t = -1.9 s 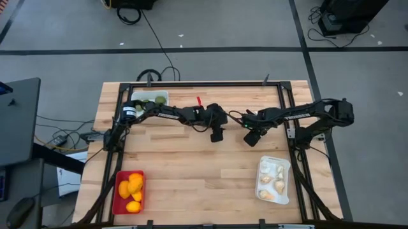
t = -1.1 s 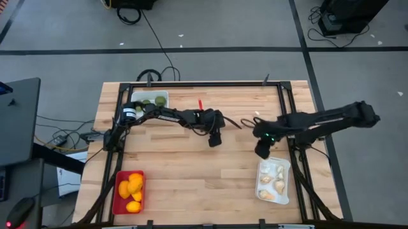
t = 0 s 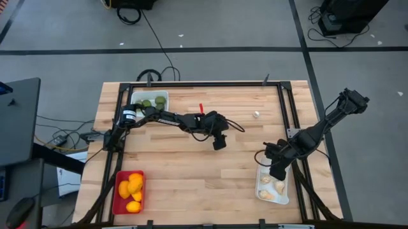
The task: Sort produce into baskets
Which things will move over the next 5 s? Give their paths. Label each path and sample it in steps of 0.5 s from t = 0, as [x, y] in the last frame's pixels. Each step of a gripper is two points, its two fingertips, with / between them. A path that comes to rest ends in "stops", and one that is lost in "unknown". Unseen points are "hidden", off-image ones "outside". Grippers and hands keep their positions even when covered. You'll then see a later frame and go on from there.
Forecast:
robot's left gripper: [224, 127]/[226, 136] [225, 127]/[227, 136] [225, 131]/[227, 140] [225, 135]/[227, 144] [224, 136]/[225, 145] [224, 139]/[226, 148] [227, 136]/[229, 146] [225, 141]/[226, 152] [220, 144]/[223, 154] [222, 143]/[225, 154] [222, 140]/[225, 151]
robot's right gripper: [271, 170]/[272, 163] [257, 143]/[261, 137] [256, 119]/[263, 115] [254, 116]/[261, 112] [253, 116]/[257, 113] [251, 121]/[252, 121] [254, 144]/[255, 143] [262, 166]/[262, 165] [274, 182]/[274, 177] [263, 183]/[263, 175] [251, 173]/[252, 165]

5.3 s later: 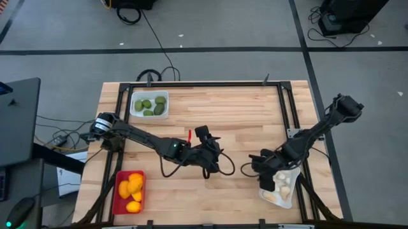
robot's left gripper: [220, 137]/[223, 148] [218, 137]/[222, 148] [219, 137]/[222, 148] [218, 137]/[222, 148] [219, 136]/[223, 147] [215, 145]/[217, 152] [196, 139]/[197, 145] [173, 132]/[174, 139] [167, 134]/[166, 140] [165, 125]/[165, 131] [155, 123]/[155, 129]
robot's right gripper: [258, 180]/[258, 173] [258, 187]/[258, 179] [266, 194]/[265, 187] [266, 198]/[263, 189] [238, 168]/[238, 159] [230, 158]/[230, 157] [229, 157]/[229, 157] [226, 149]/[226, 149] [231, 142]/[231, 142] [243, 135]/[243, 135] [250, 132]/[250, 132]

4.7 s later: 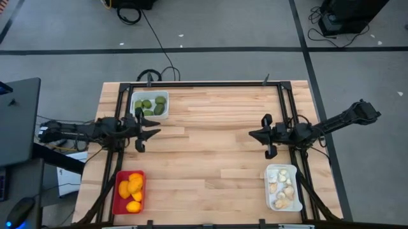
robot's left gripper: [161, 124]/[161, 130] [154, 123]/[155, 129] [155, 124]/[155, 130] [160, 130]/[160, 135] [160, 129]/[160, 134] [160, 128]/[160, 134] [156, 128]/[154, 133] [154, 126]/[152, 131] [161, 131]/[161, 137] stops

